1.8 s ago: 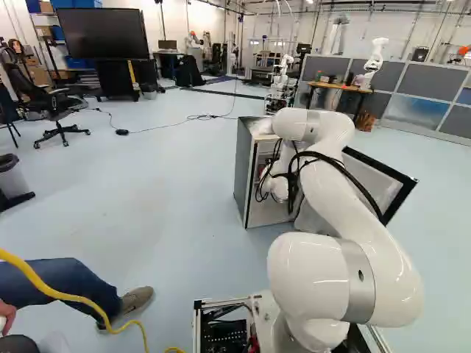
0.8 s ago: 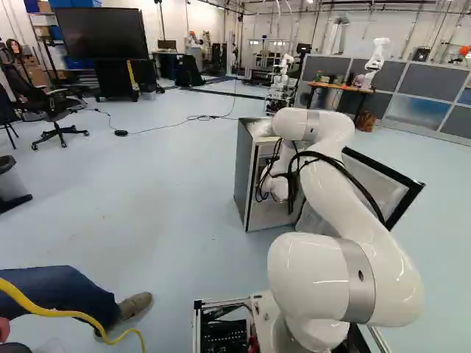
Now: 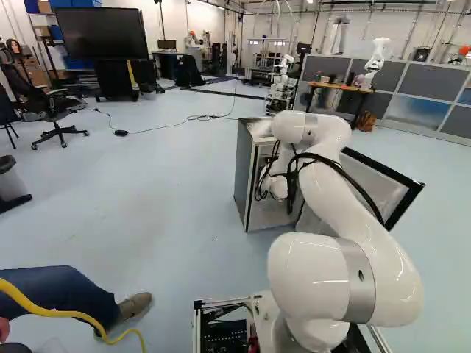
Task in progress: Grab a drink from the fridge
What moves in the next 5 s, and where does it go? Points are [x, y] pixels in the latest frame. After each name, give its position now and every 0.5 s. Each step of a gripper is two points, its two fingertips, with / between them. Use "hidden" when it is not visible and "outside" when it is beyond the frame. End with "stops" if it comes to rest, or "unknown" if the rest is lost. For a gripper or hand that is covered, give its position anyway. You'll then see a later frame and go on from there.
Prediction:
robot's right gripper: [266, 171]/[287, 172] [265, 170]/[286, 171] [264, 172]/[284, 172] [267, 170]/[287, 171] [273, 170]/[282, 170] [274, 170]/[281, 170] [274, 167]/[281, 167] [276, 169]/[283, 169] [280, 169]/[287, 169] [283, 168]/[291, 169] [284, 168]/[292, 168]

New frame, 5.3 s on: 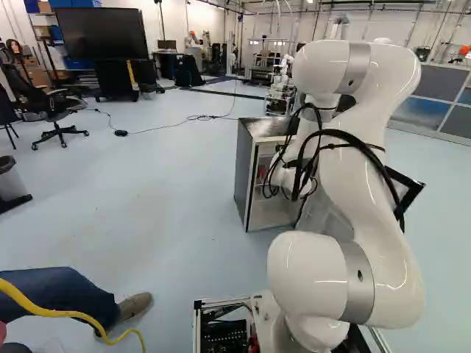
robot's right gripper: [284, 165]/[293, 166] [285, 162]/[294, 163] [285, 158]/[295, 159] [287, 152]/[297, 152] [287, 144]/[298, 145] [285, 136]/[295, 136] [284, 128]/[294, 129] [283, 124]/[292, 124] [279, 123]/[289, 123] [277, 119]/[286, 120] [274, 121]/[283, 122]

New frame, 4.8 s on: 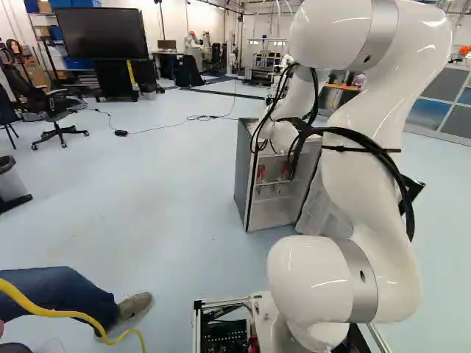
robot's right gripper: [275, 121]/[284, 121] [274, 121]/[283, 122] [274, 123]/[282, 123] [266, 122]/[291, 124] [270, 119]/[296, 121] [279, 116]/[308, 118] [291, 115]/[321, 118] [302, 116]/[333, 120] [313, 118]/[345, 123] [323, 122]/[356, 129] [334, 123]/[368, 130]

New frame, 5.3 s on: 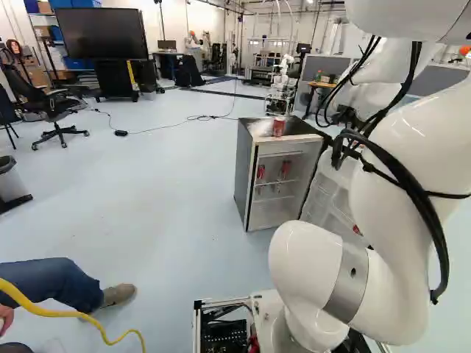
robot's right gripper: [339, 125]/[373, 133] [346, 133]/[380, 142] [355, 135]/[390, 146] [363, 139]/[399, 150] [370, 143]/[406, 156] [377, 147]/[413, 160] [382, 152]/[416, 166] [381, 158]/[414, 172] [377, 165]/[409, 179] [374, 169]/[405, 183] [371, 171]/[402, 186]

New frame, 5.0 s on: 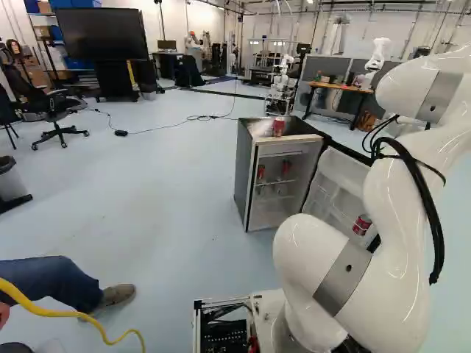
black mini fridge door: [352, 204] [345, 205] [334, 206] [321, 206] [307, 204] [297, 200] [290, 197] [287, 194] [285, 192] stops
robot's right gripper: [371, 171]/[402, 186] [366, 175]/[397, 190] [357, 178]/[388, 194] [350, 180]/[381, 196] [342, 182]/[373, 199] [334, 185]/[365, 202] [327, 187]/[359, 203] [321, 189]/[355, 202] [316, 190]/[350, 199] [308, 194]/[341, 200] [298, 197]/[329, 199]

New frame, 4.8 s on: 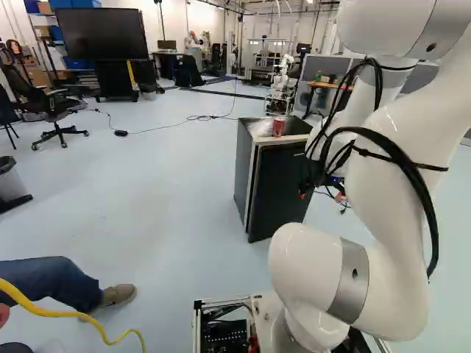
robot's right gripper: [302, 197]/[334, 200] [293, 196]/[322, 195] [290, 188]/[318, 187] [288, 180]/[315, 178] [285, 174]/[311, 171] [281, 168]/[307, 165] [276, 166]/[302, 162] [272, 165]/[298, 161] [270, 163]/[295, 159] stops

